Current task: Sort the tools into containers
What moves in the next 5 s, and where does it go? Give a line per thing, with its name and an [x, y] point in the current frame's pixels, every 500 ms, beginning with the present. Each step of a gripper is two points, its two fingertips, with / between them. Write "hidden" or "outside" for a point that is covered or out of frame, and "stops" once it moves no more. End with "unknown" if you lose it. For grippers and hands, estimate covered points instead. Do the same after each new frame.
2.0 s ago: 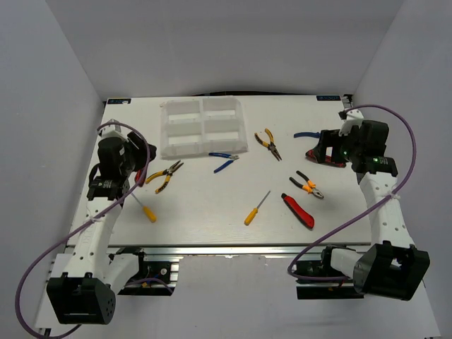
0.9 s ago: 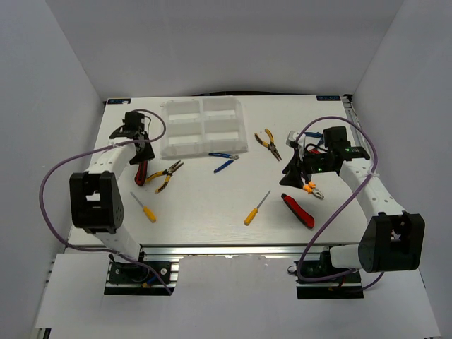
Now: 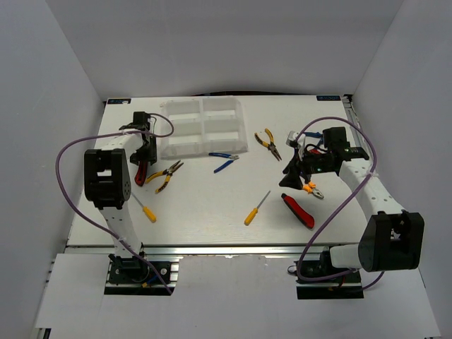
red and black utility knife: [142, 170] [140, 170] [139, 169] [150, 132] [174, 127] [187, 130] [185, 136] stops
robot's left gripper: [137, 164]/[149, 164] [136, 165]/[143, 165] [135, 165]/[142, 163] [144, 128]/[150, 123] [174, 123]/[179, 118] [180, 127]/[184, 121] [181, 128]/[189, 118] [166, 131]/[177, 122] [156, 163]/[168, 153] stops
robot's right gripper: [279, 184]/[283, 172] [279, 184]/[283, 172] [279, 184]/[283, 172] [279, 184]/[283, 173] [280, 187]/[284, 175] [280, 189]/[284, 177] [288, 178]/[296, 168] [310, 174]/[320, 159] [321, 164]/[330, 150] [319, 167]/[327, 154] [321, 167]/[325, 161]

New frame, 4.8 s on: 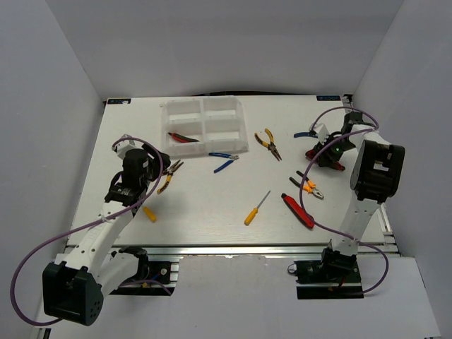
red and black utility knife: [326, 160] [301, 154] [261, 155] [248, 153] [243, 153] [242, 155] [221, 149] [187, 126] [181, 125] [183, 132] [182, 133]
robot's left gripper: [155, 166]/[167, 156] [163, 159]/[174, 149] [200, 150]/[206, 141] [221, 147]/[228, 139] [233, 150]/[239, 143] [238, 146]/[240, 145] [222, 145]/[224, 143] [171, 118]/[173, 115] [173, 121]/[175, 118] [176, 128]/[181, 120] [162, 128]/[174, 117]
robot's right gripper: [320, 165]/[325, 159] [317, 160]/[321, 154] [257, 158]/[261, 153] [240, 153]/[246, 149] [235, 155]/[240, 150] [234, 158]/[240, 154] [238, 161]/[248, 148] [269, 161]/[269, 160] [279, 167]/[283, 160] [285, 177]/[292, 168] [290, 192]/[300, 183]

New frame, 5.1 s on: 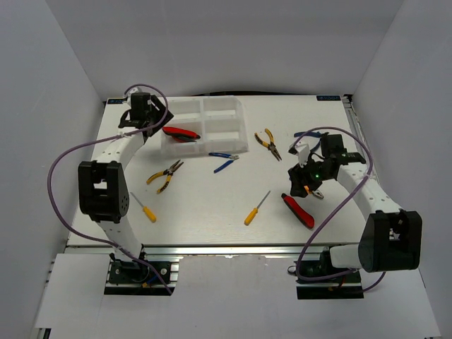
red and black utility knife: [298, 210] [298, 210] [298, 210] [299, 210] [287, 181] [223, 137] [188, 119] [185, 128] [183, 132] stops
robot's left gripper: [159, 126]/[171, 115] [131, 139]/[148, 125] [131, 162]/[147, 146] [131, 166]/[146, 150] [133, 166]/[148, 151] [137, 170]/[152, 155] [140, 177]/[153, 162] [139, 183]/[154, 168] [146, 181]/[158, 170] [159, 185]/[165, 182] [162, 179]/[172, 178]
robot's right gripper: [291, 194]/[301, 185] [294, 206]/[306, 197] [290, 210]/[302, 200] [293, 208]/[300, 203] [286, 191]/[291, 185] [218, 137]/[221, 129] [180, 116]/[184, 109] [178, 124]/[184, 117] [185, 128]/[192, 109] [259, 157]/[261, 145] [276, 174]/[281, 159]

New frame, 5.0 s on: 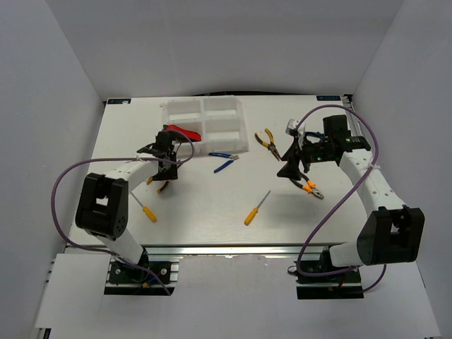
yellow needle-nose pliers: [165, 175] [165, 176] [167, 176] [186, 158] [209, 135] [221, 128] [219, 132] stops
robot's left gripper: [162, 179]/[172, 178] [165, 179]/[171, 179] [168, 185]/[170, 185] [190, 159]/[192, 159] [215, 129]/[217, 129] [219, 131]/[222, 132] [217, 123]/[225, 125] [199, 128]/[204, 128] [156, 165]/[174, 157] [151, 171]/[168, 161] [153, 171]/[170, 162]
robot's right gripper: [277, 174]/[281, 159] [278, 179]/[282, 165] [278, 180]/[283, 166] [280, 180]/[285, 166] [285, 180]/[290, 167] [286, 181]/[291, 168] [286, 180]/[291, 167] [281, 166]/[291, 158] [272, 154]/[286, 145] [271, 155]/[283, 148] [273, 154]/[277, 152]

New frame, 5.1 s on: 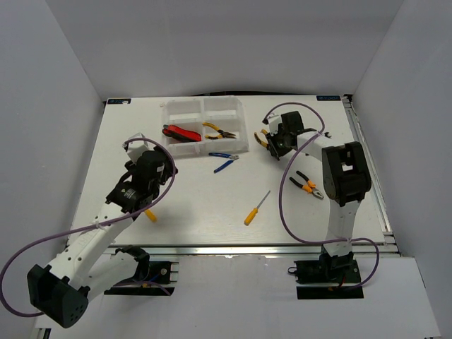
yellow needle-nose pliers: [268, 144] [272, 144] [260, 137] [257, 133] [249, 124] [233, 118] [227, 122] [226, 133] stops
robot's left gripper: [152, 171]/[170, 162] [151, 170]/[168, 161] [150, 171]/[167, 161] [161, 165]/[178, 157] [167, 164]/[184, 156] [165, 165]/[181, 157] [164, 167]/[180, 159] [164, 170]/[180, 161] [168, 172]/[168, 172] [154, 193]/[164, 183] [159, 192]/[172, 180]
robot's right gripper: [273, 154]/[276, 152] [275, 153]/[278, 151] [255, 138]/[258, 135] [254, 134]/[257, 131] [246, 124]/[249, 121] [229, 118]/[231, 116] [222, 120]/[225, 117] [219, 128]/[229, 116] [252, 133]/[259, 115] [276, 182]/[282, 169] [292, 182]/[306, 170]

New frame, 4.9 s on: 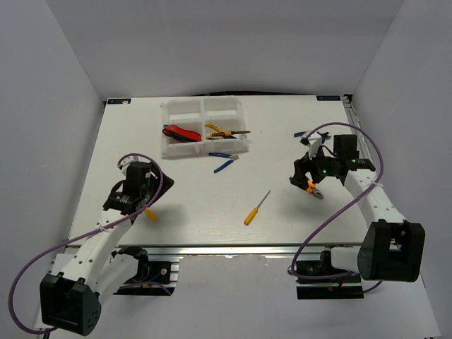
orange and black pliers: [307, 186] [307, 186] [307, 186] [307, 185] [304, 179] [264, 137] [229, 118] [220, 122] [220, 128] stops
robot's left gripper: [159, 192]/[172, 181] [161, 191]/[174, 180] [162, 190]/[175, 179] [162, 189]/[175, 178] [162, 189]/[175, 178] [163, 186]/[175, 175] [161, 184]/[173, 173] [159, 185]/[170, 173] [159, 186]/[170, 174] [153, 184]/[153, 184] [141, 205]/[154, 193]
robot's right gripper: [291, 181]/[305, 170] [301, 188]/[317, 178] [302, 179]/[310, 176] [305, 178]/[309, 176] [305, 176]/[307, 175] [266, 129]/[267, 127] [220, 104]/[221, 102] [214, 107]/[215, 105] [213, 124]/[221, 106] [237, 138]/[238, 121] [263, 201]/[263, 181]

